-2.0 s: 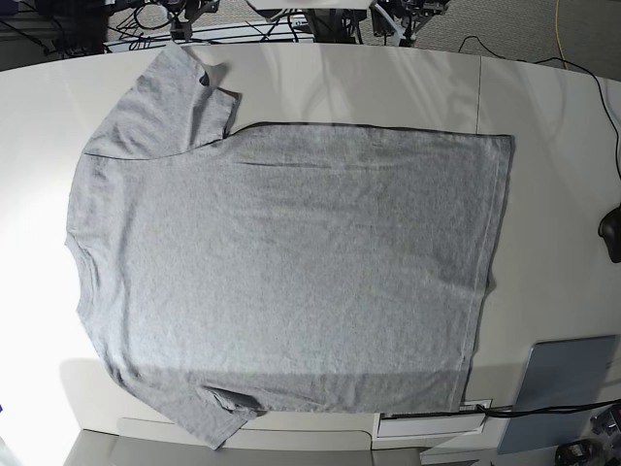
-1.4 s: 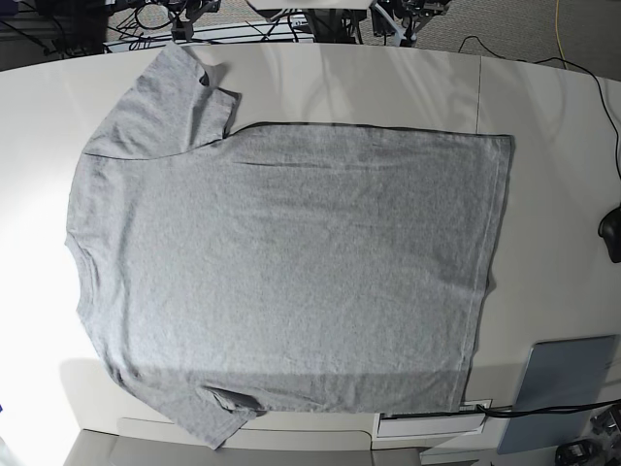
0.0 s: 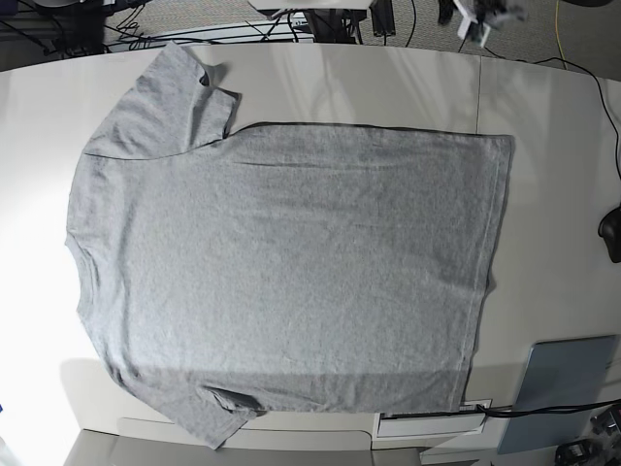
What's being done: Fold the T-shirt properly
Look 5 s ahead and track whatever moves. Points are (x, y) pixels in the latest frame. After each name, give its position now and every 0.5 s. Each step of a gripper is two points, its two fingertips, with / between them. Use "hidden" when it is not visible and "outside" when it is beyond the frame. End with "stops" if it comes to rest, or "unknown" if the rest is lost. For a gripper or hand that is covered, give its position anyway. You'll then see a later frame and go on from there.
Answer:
grey T-shirt: (276, 260) (276, 260) (276, 260) (276, 260) (276, 260) (276, 260) (276, 260) (276, 260) (275, 259) (275, 252) (275, 245)
robot's left gripper: (459, 31)/(441, 24) (475, 135)/(455, 129) (519, 168)/(492, 168) (510, 163)/(486, 165) (491, 156)/(489, 156) (492, 155)/(490, 155) (484, 153)/(482, 153) stops
robot's right gripper: outside (91, 8)/(70, 17) (90, 17)/(69, 25) (92, 23)/(71, 31) (92, 27)/(71, 35) (85, 69)/(64, 74) (76, 113)/(46, 111) (97, 113)/(72, 104) (137, 115)/(109, 111) (149, 118)/(130, 114) (129, 115)/(127, 115)

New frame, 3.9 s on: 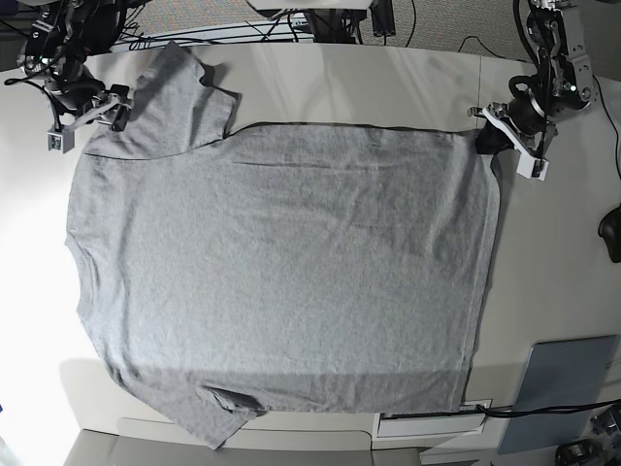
grey T-shirt: (276, 260) (275, 253) (275, 246) (274, 226) (273, 201) (270, 210) (267, 239) (266, 252) stops
robot's left gripper: (483, 152)/(481, 152) (483, 152)/(481, 152) (483, 153)/(481, 153) (507, 134)/(505, 134) (509, 89)/(508, 88) (516, 135)/(514, 135) (490, 176)/(489, 176) (499, 214)/(497, 214) (501, 233)/(500, 233) (503, 256)/(501, 256) (493, 239)/(491, 239)
robot's right gripper: (131, 113)/(104, 108) (150, 120)/(127, 115) (132, 118)/(131, 118) (108, 77)/(107, 77) (108, 36)/(107, 36) (80, 81)/(79, 81) (73, 157)/(72, 157) (86, 173)/(84, 173) (97, 190)/(96, 190) (96, 190)/(94, 190) (89, 198)/(88, 198)

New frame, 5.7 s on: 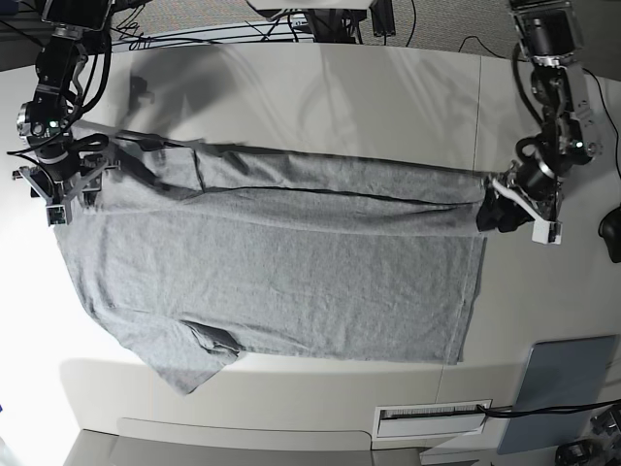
grey T-shirt: (266, 252) (266, 252) (265, 249) (257, 240) (244, 230) (243, 230) (251, 211) (259, 178) (259, 164) (259, 159) (259, 159)
robot's left gripper: (502, 235)/(483, 234) (482, 197)/(481, 197) (463, 189)/(462, 189) (477, 129)/(476, 129) (479, 189)/(478, 188) (441, 194)/(440, 194) (442, 145)/(441, 144) (464, 88)/(463, 87) (469, 82)/(468, 82) (503, 125)/(477, 115) (507, 231)/(484, 230)
robot's right gripper: (95, 194)/(70, 196) (74, 186)/(73, 186) (91, 158)/(90, 159) (83, 120)/(82, 120) (75, 115)/(75, 115) (75, 115)/(74, 115) (75, 111)/(75, 112) (74, 94)/(73, 94) (48, 75)/(47, 75) (54, 110)/(31, 115) (55, 151)/(31, 153)

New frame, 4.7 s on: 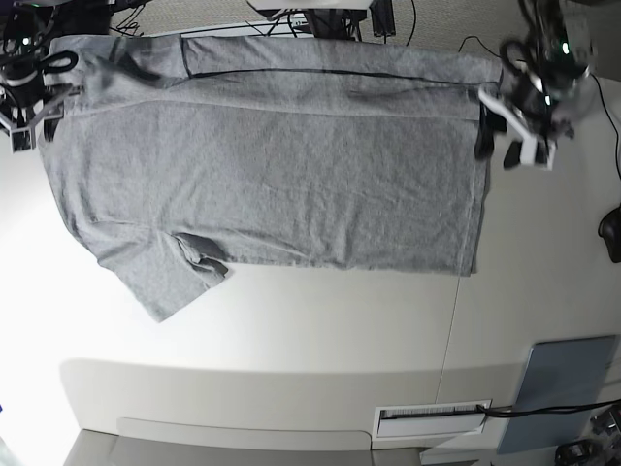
robot's left gripper: (506, 165)/(480, 158) (492, 241)/(471, 240) (477, 266)/(456, 266) (459, 260)/(448, 258) (453, 258)/(452, 258) (453, 258)/(451, 257) (453, 257)/(451, 257) (453, 258)/(451, 257) (453, 257)/(451, 257) (454, 264)/(452, 264) (449, 264)/(447, 263)
robot's right gripper: (53, 127)/(29, 131) (57, 152)/(33, 154) (57, 149)/(33, 150) (57, 149)/(33, 151) (58, 164)/(34, 166) (73, 198)/(50, 200) (100, 256)/(79, 258) (123, 275)/(103, 276) (137, 268)/(130, 269) (115, 271)/(114, 271) (87, 284)/(87, 284)

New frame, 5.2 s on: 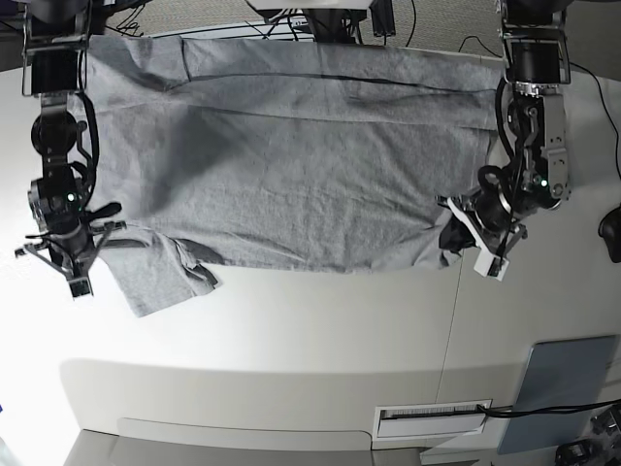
grey T-shirt: (258, 160) (258, 160) (258, 160) (259, 158) (261, 152) (263, 146) (264, 134) (265, 114) (265, 111) (266, 109) (274, 108)
robot's left gripper: (446, 252)/(444, 251) (446, 252)/(444, 252) (446, 252)/(444, 251) (446, 253)/(444, 252) (445, 254)/(443, 253) (465, 235)/(463, 234) (483, 209)/(481, 208) (477, 176)/(475, 176) (479, 169)/(477, 169) (484, 165)/(482, 164) (494, 168)/(492, 167)
robot's right gripper: (81, 263)/(81, 263) (123, 261)/(97, 264) (135, 264)/(109, 263) (134, 260)/(119, 260) (126, 263)/(124, 263) (109, 251)/(107, 251) (87, 195)/(86, 195) (84, 141)/(82, 141) (92, 94)/(91, 94) (95, 88)/(89, 89) (95, 114)/(80, 115)

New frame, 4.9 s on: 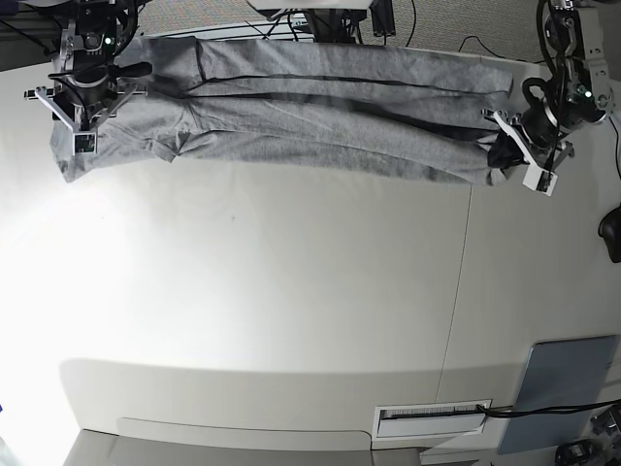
grey T-shirt: (274, 108) (277, 106) (277, 105) (277, 105) (277, 105) (281, 105) (284, 105) (282, 104) (259, 103) (253, 103) (252, 103)
robot's left gripper: (494, 168)/(491, 167) (502, 153)/(500, 152) (514, 144)/(489, 134) (515, 132)/(491, 128) (494, 128)/(490, 128) (523, 156)/(518, 156) (488, 145)/(483, 144) (379, 112)/(373, 109) (303, 114)/(298, 110) (277, 113)/(272, 109) (274, 119)/(252, 97)
robot's right gripper: (95, 114)/(80, 115) (95, 113)/(80, 114) (94, 120)/(79, 120) (94, 120)/(79, 121) (94, 122)/(79, 122) (94, 130)/(79, 130) stops

